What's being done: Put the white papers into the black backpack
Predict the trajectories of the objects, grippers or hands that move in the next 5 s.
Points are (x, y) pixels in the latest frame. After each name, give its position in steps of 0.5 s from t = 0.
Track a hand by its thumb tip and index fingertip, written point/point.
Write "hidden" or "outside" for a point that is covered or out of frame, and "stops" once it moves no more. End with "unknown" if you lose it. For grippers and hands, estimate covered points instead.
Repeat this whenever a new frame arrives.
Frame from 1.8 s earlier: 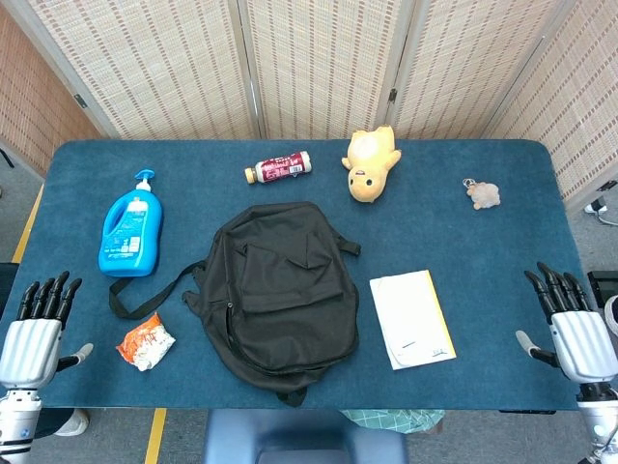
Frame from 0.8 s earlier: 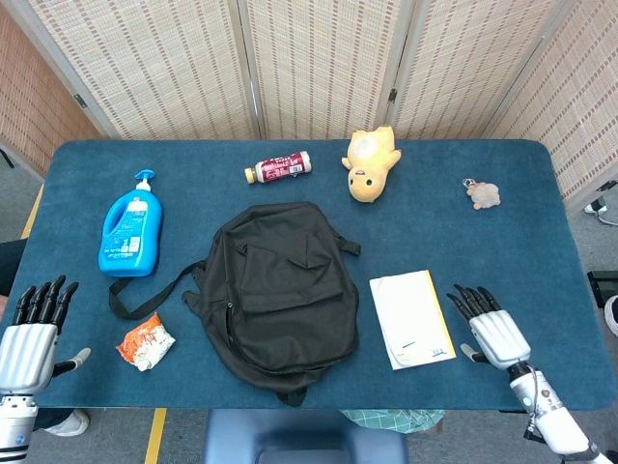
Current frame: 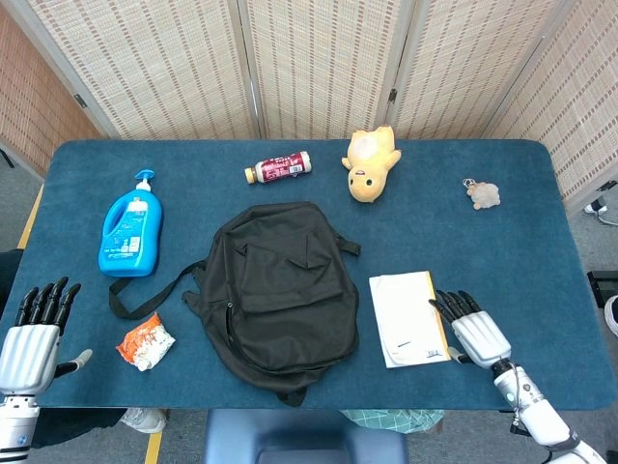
white papers with yellow edge: (408, 320) (405, 319) (405, 319) (405, 319) (405, 319) (400, 316) (389, 309) (377, 303) (376, 304) (377, 304) (382, 302)
right robot hand: (449, 349)/(430, 301) (438, 351)/(415, 306) (447, 347)/(423, 303) (445, 349)/(422, 308) (443, 349)/(421, 311) (435, 346)/(413, 309) (419, 339)/(398, 304) (400, 333)/(376, 298) (390, 331)/(367, 302) (391, 328)/(379, 315) (397, 322)/(395, 322)

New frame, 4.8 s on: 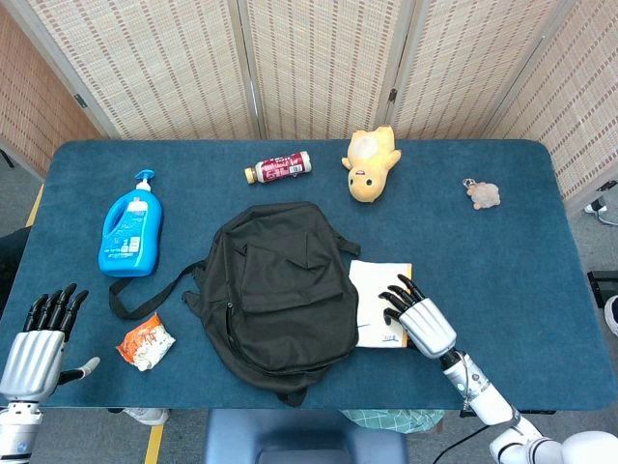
white papers with yellow edge: (379, 304) (388, 298) (416, 274) (425, 258) (423, 254) (423, 257) (425, 260) (426, 261) (416, 274) (388, 331) (356, 362)
left robot hand: (99, 359)/(87, 291) (101, 356)/(93, 287) (138, 345)/(151, 278) (189, 352)/(219, 291) (237, 363)/(272, 314) (255, 363)/(289, 315) (265, 360)/(295, 315) (276, 345)/(295, 306) (276, 317)/(290, 286) (271, 282)/(281, 262) (270, 258)/(280, 241)
right robot hand: (392, 325)/(387, 323) (405, 317)/(408, 322) (438, 300)/(443, 304) (449, 287)/(452, 286) (447, 283)/(444, 275) (447, 286)/(444, 277) (448, 288)/(447, 279) (449, 289)/(448, 279) (447, 305)/(446, 296) (428, 359)/(426, 352) (390, 381)/(389, 377)

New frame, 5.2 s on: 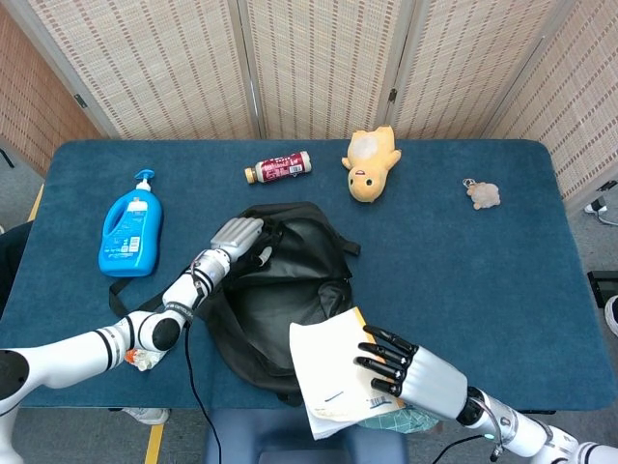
white papers with yellow edge: (344, 371) (322, 347) (302, 340) (289, 333) (288, 326) (290, 314) (283, 312) (280, 309) (275, 306) (281, 308) (285, 311)
left robot hand: (270, 249)/(280, 233) (268, 245)/(277, 229) (267, 244)/(275, 229) (263, 243)/(271, 227) (260, 242)/(267, 226) (260, 242)/(267, 226) (259, 242)/(267, 226) (257, 242)/(263, 225) (256, 242)/(262, 225) (254, 242)/(262, 226) (254, 249)/(263, 228)
right robot hand: (374, 386)/(373, 383) (343, 365)/(341, 362) (312, 359)/(310, 357) (287, 360)/(285, 360) (287, 350)/(285, 352) (288, 331)/(289, 332) (282, 323)/(283, 323) (280, 317)/(280, 315) (274, 313)/(269, 307) (279, 317)/(258, 301) (310, 319)/(288, 301)

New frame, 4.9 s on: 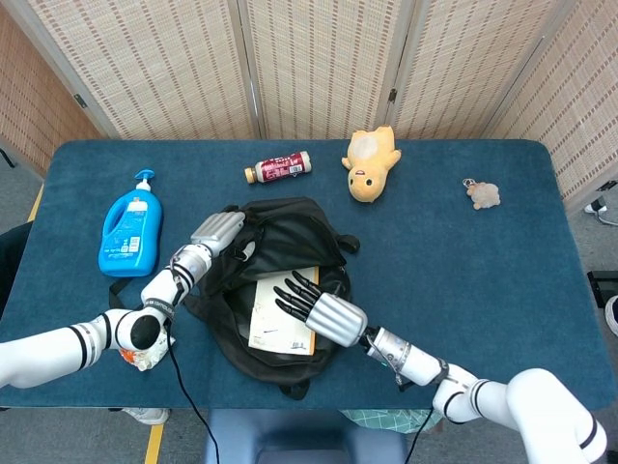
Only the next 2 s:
left robot hand: (254, 243)/(262, 227) (253, 276)/(268, 234) (228, 286)/(244, 231) (180, 284)/(186, 227) (143, 281)/(140, 227)
right robot hand: (297, 319)/(275, 302) (359, 320)/(339, 297) (409, 326)/(378, 295) (446, 324)/(417, 279) (470, 319)/(451, 264)

